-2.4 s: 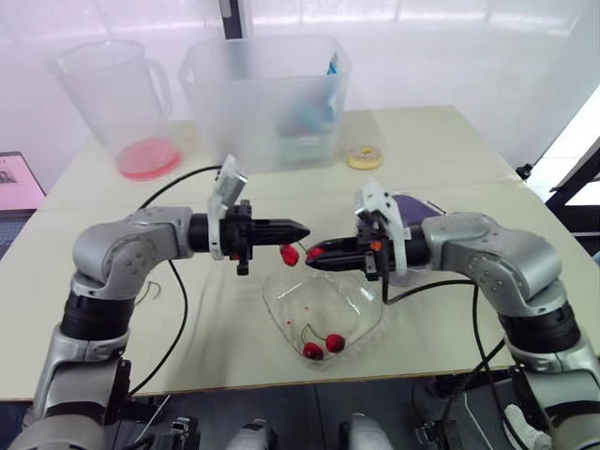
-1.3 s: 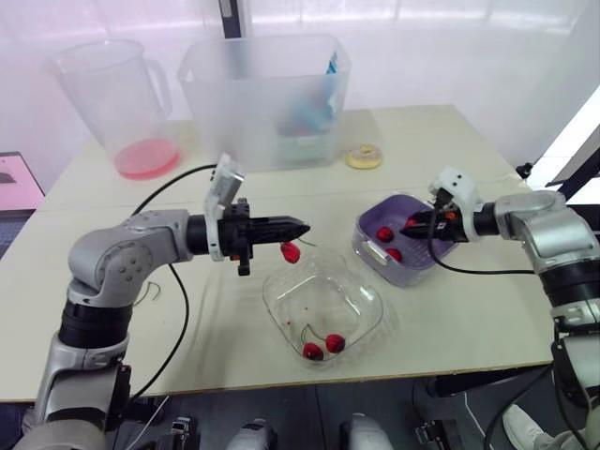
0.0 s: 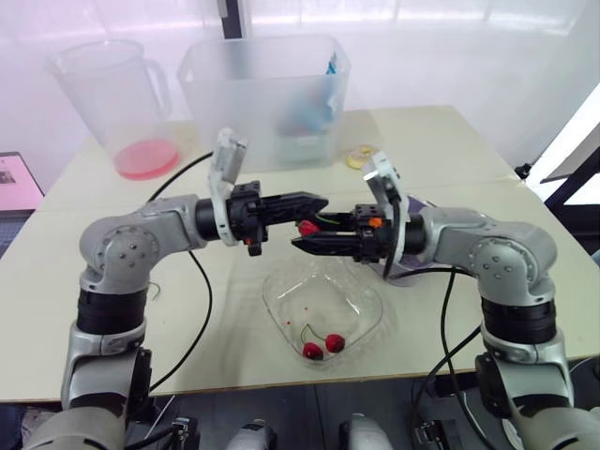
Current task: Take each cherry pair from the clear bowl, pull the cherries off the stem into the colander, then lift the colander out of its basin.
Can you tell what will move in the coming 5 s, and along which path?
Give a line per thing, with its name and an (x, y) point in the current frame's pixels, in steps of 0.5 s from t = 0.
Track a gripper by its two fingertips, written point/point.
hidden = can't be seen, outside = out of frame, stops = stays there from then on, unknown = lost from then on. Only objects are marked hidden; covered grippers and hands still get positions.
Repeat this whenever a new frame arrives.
red cherry: (308, 229) (307, 229) (309, 239) (395, 205) (411, 214) (411, 232) hidden hidden (412, 235) (412, 235) hidden
green forked cherry stem: (318, 214) (317, 215) (311, 219) (304, 218) (299, 222) (295, 223) (239, 256) (193, 289) (187, 302) (184, 303) hidden
left gripper: (327, 200)/(327, 203) (327, 201)/(327, 204) (326, 207)/(326, 210) (315, 202)/(315, 205) (308, 207)/(308, 210) (304, 208)/(304, 211) (248, 242)/(248, 245) (200, 274)/(200, 277) (167, 253)/(181, 256) (218, 242)/(232, 267) (239, 257)/(254, 290)
right gripper: (302, 217)/(291, 242) (300, 222)/(291, 239) (298, 237)/(293, 247) (386, 203)/(379, 214) (408, 208)/(398, 220) (413, 198)/(398, 222) (390, 193)/(389, 231) (367, 198)/(376, 243) (360, 222)/(368, 266) (335, 272)/(342, 319) (330, 307)/(339, 348)

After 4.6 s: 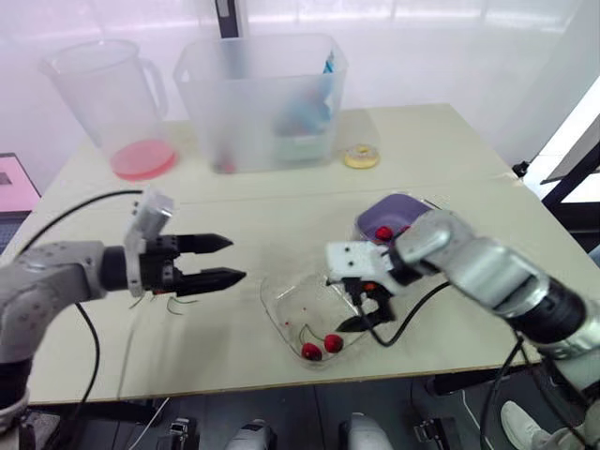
red cherry: (335, 343) (336, 347) (330, 337) (324, 327) (318, 319) (324, 282) (331, 219) (325, 196) (320, 172) (311, 171) (308, 193)
red cherry: (313, 352) (315, 359) (315, 353) (315, 346) (313, 340) (316, 304) (316, 242) (308, 218) (300, 194) (290, 188) (288, 205)
green forked cherry stem: (312, 334) (312, 337) (307, 335) (302, 333) (297, 331) (300, 290) (303, 223) (298, 199) (293, 175) (285, 170) (285, 187)
left gripper: (233, 243)/(247, 274) (240, 261)/(256, 293) (240, 254)/(257, 286) (241, 247)/(259, 278) (241, 241)/(260, 272) (243, 226)/(262, 252) (256, 199)/(273, 217) (276, 176)/(286, 188) (295, 153)/(299, 159) (299, 146)/(301, 149) (304, 165)/(305, 167)
right gripper: (328, 282)/(336, 330) (330, 313)/(339, 352) (325, 313)/(333, 343) (320, 312)/(326, 334) (315, 311)/(320, 328) (322, 274)/(323, 290) (330, 211)/(327, 229) (324, 187)/(320, 205) (319, 163)/(313, 181) (310, 157)/(302, 180) (305, 177)/(298, 205)

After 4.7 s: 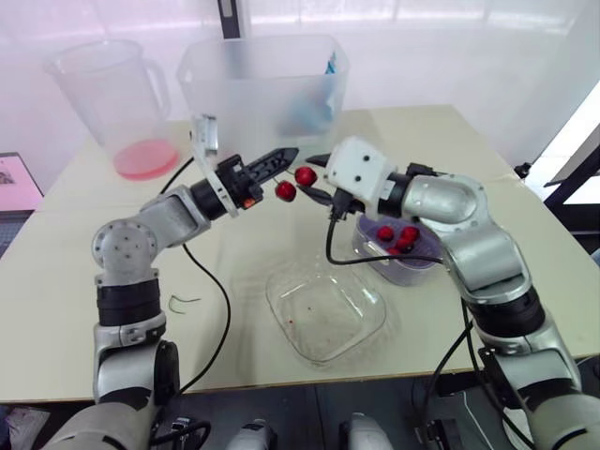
red cherry: (306, 176) (310, 205) (313, 233) (318, 244) (323, 243) (382, 220) (422, 221) hidden hidden hidden hidden
red cherry: (286, 191) (289, 215) (291, 238) (294, 246) (295, 245) (292, 245) (292, 242) (297, 232) (305, 226) (309, 225) (311, 229)
green forked cherry stem: (281, 172) (287, 196) (292, 219) (296, 228) (299, 226) (300, 227) (298, 225) (303, 214) (313, 208) (321, 210) (319, 212)
left gripper: (297, 148)/(299, 151) (308, 175)/(309, 178) (319, 203)/(319, 206) (325, 212)/(325, 215) (328, 210)/(328, 213) (324, 210)/(324, 213) (321, 207)/(321, 210) (326, 194)/(326, 196) (335, 188)/(335, 191) (342, 189)/(342, 192) (340, 191)/(340, 194)
right gripper: (306, 159)/(297, 186) (304, 189)/(298, 217) (302, 219)/(299, 249) (304, 233)/(301, 259) (307, 236)/(305, 256) (370, 215)/(365, 232) (418, 208)/(407, 227) (389, 210)/(380, 242) (334, 208)/(326, 241) (300, 213)/(287, 236) (295, 224)/(290, 239)

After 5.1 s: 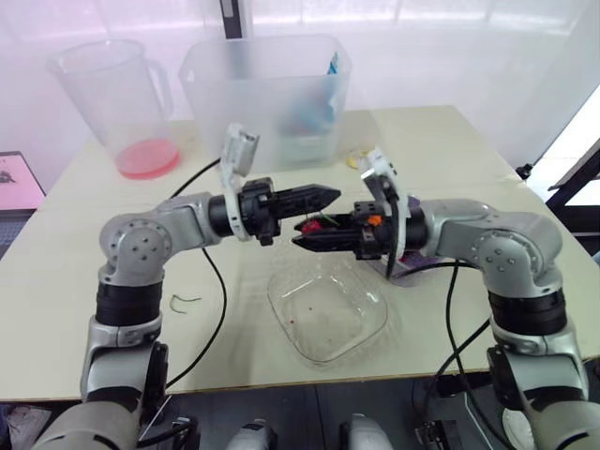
red cherry: (311, 230) (357, 238) (376, 238) (387, 238) hidden hidden hidden hidden hidden hidden hidden
green forked cherry stem: (319, 213) (304, 208) (291, 214) (271, 227) (239, 250) (207, 273) (188, 287) stops
left gripper: (340, 191)/(340, 194) (321, 186)/(321, 188) (307, 191)/(307, 194) (282, 197)/(285, 201) (243, 201)/(253, 210) (203, 205)/(220, 219) (189, 209)/(209, 232) (215, 214)/(232, 252) (236, 219)/(250, 268) (238, 221)/(253, 268) (245, 217)/(260, 264)
right gripper: (294, 227)/(292, 240) (343, 236)/(340, 247) (368, 218)/(357, 239) (386, 211)/(372, 240) (393, 219)/(384, 254) (399, 228)/(395, 268) (397, 233)/(396, 274) (383, 231)/(380, 268) (372, 232)/(367, 263) (374, 242)/(368, 262) (378, 247)/(373, 257)

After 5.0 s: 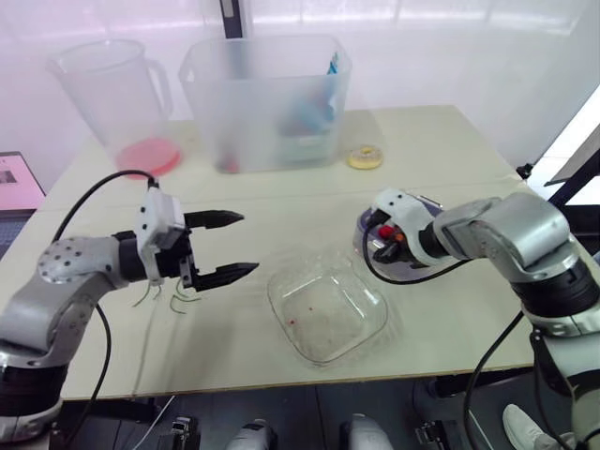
red cherry: hidden hidden hidden hidden hidden hidden hidden hidden (294, 202) (299, 209) (307, 210)
red cherry: (385, 232) (393, 222) (397, 215) (400, 211) (402, 205) (404, 209) (374, 211) (335, 213) (297, 215) (301, 221) (309, 221)
purple colander: (407, 234) (417, 223) (424, 216) (429, 212) (433, 205) (434, 209) (398, 208) (353, 206) (308, 203) (315, 211) (324, 212)
left gripper: (245, 217)/(260, 264) (251, 213)/(264, 258) (253, 217)/(266, 258) (255, 222)/(268, 262) (259, 225)/(272, 263) (261, 223)/(274, 261) (244, 230)/(261, 265) (221, 240)/(245, 271) (199, 250)/(230, 278) (196, 240)/(226, 268) (199, 224)/(227, 250)
right gripper: (378, 247)/(373, 257) (390, 241)/(386, 251) (400, 236)/(396, 246) (405, 233)/(401, 242) (407, 229)/(403, 238) (408, 232)/(405, 242) (380, 231)/(377, 240) (344, 228)/(343, 236) (307, 225)/(308, 233) (314, 201)/(316, 229) (434, 154)/(416, 190)

